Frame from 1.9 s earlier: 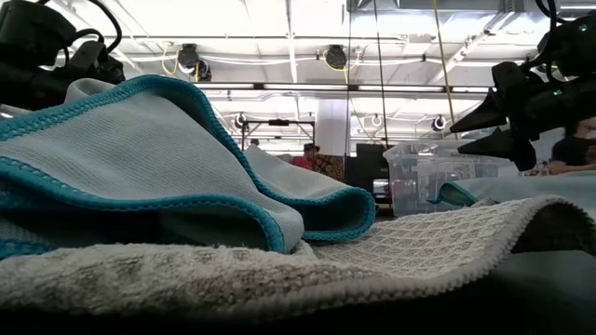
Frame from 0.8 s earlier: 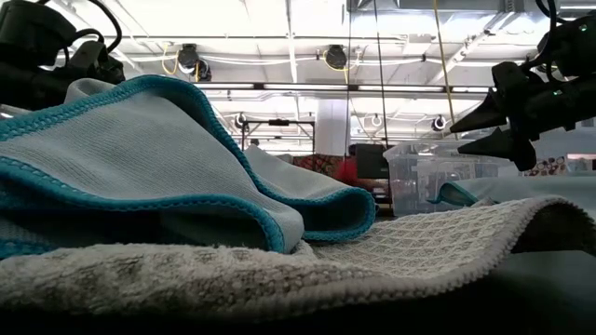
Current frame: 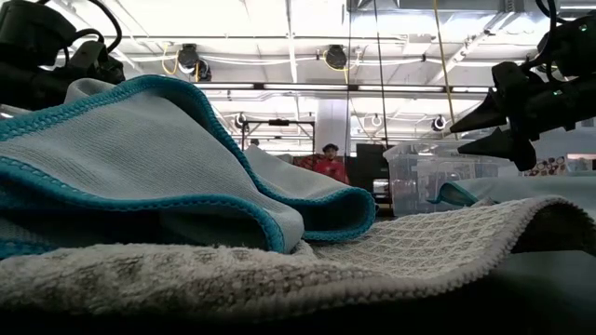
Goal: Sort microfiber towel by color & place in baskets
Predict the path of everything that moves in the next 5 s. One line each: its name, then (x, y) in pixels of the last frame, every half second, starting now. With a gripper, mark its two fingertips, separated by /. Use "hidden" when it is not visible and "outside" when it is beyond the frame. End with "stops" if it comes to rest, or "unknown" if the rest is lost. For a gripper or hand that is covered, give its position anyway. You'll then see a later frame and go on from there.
robot's right gripper: (450, 131)/(457, 150) (450, 131)/(457, 150) (450, 129)/(456, 148) (447, 104)/(454, 128) (448, 85)/(451, 113) (436, 18)/(431, 48) (350, 12)/(351, 37) (296, 71)/(301, 90) (278, 141)/(287, 147) (291, 181)/(301, 182) (301, 189)/(308, 188)

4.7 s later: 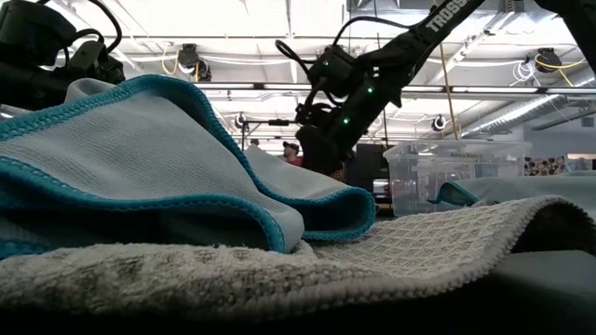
light gray waffle towel: hidden hidden (315, 190) (315, 145) (366, 92) (427, 90) (454, 120) (448, 149) (445, 165) (443, 181) (438, 196)
robot's right gripper: (295, 185)/(305, 185) (303, 190)/(308, 189) (302, 189)/(303, 189) (306, 80)/(306, 80) outside outside (435, 50)/(435, 50) (429, 93)/(429, 93) (424, 109)/(429, 108) (405, 83)/(414, 89) (370, 60)/(373, 74)

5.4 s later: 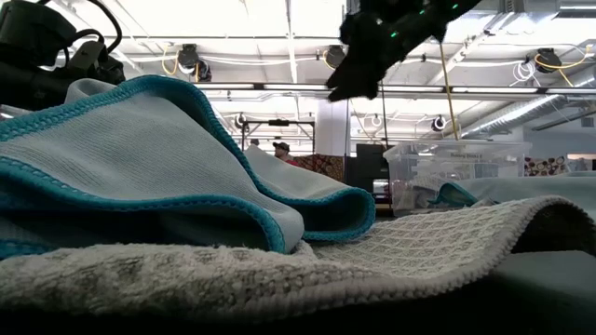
light blue towel with teal trim: hidden hidden hidden hidden hidden hidden hidden hidden hidden (282, 134) (231, 101)
robot's left gripper: (167, 131)/(165, 115) (167, 131)/(165, 115) (167, 131)/(165, 115) (167, 131)/(165, 115) (171, 121)/(172, 107) (190, 93)/(194, 82) (255, 123)/(263, 116) (281, 186)/(298, 185) (285, 228)/(294, 227) (289, 127)/(290, 126) (234, 56)/(235, 55)
robot's right gripper: (323, 87)/(325, 100) (286, 151)/(297, 159) (286, 185)/(301, 188) (281, 181)/(298, 186) (292, 155)/(308, 162) (310, 121)/(325, 132) (331, 96)/(342, 110) (365, 83)/(370, 98) (374, 80)/(376, 95) (371, 79)/(372, 92) (357, 68)/(361, 83)

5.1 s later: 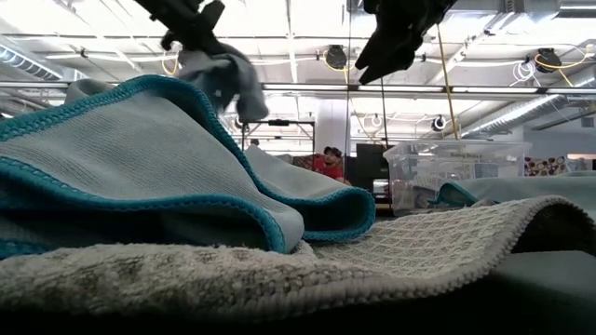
robot's left gripper: (224, 55)/(225, 55) (191, 84)/(192, 85) (168, 109)/(169, 110) (163, 110)/(171, 111) (188, 104)/(195, 98) (202, 78)/(201, 59) (193, 59)/(190, 34) (137, 24)/outside outside outside outside
robot's right gripper: (356, 67)/(360, 82) (356, 66)/(360, 82) (354, 65)/(359, 81) (351, 62)/(357, 79) (355, 64)/(360, 81) (362, 71)/(364, 86) (377, 78)/(373, 94) (387, 81)/(377, 105) outside/(354, 49) outside/(366, 38) outside/(371, 43)

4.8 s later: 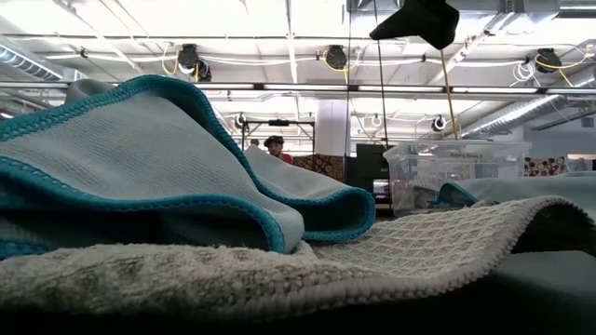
gray towel with dangling tag: hidden hidden hidden hidden (116, 22) (145, 19) (187, 17) (235, 22) (268, 19) (283, 15) (295, 13)
robot's right gripper: outside/(371, 35) outside/(371, 51) outside/(371, 51) outside/(368, 48) outside/(365, 45) outside/(369, 52) (353, 6)/(360, 54) outside outside outside outside

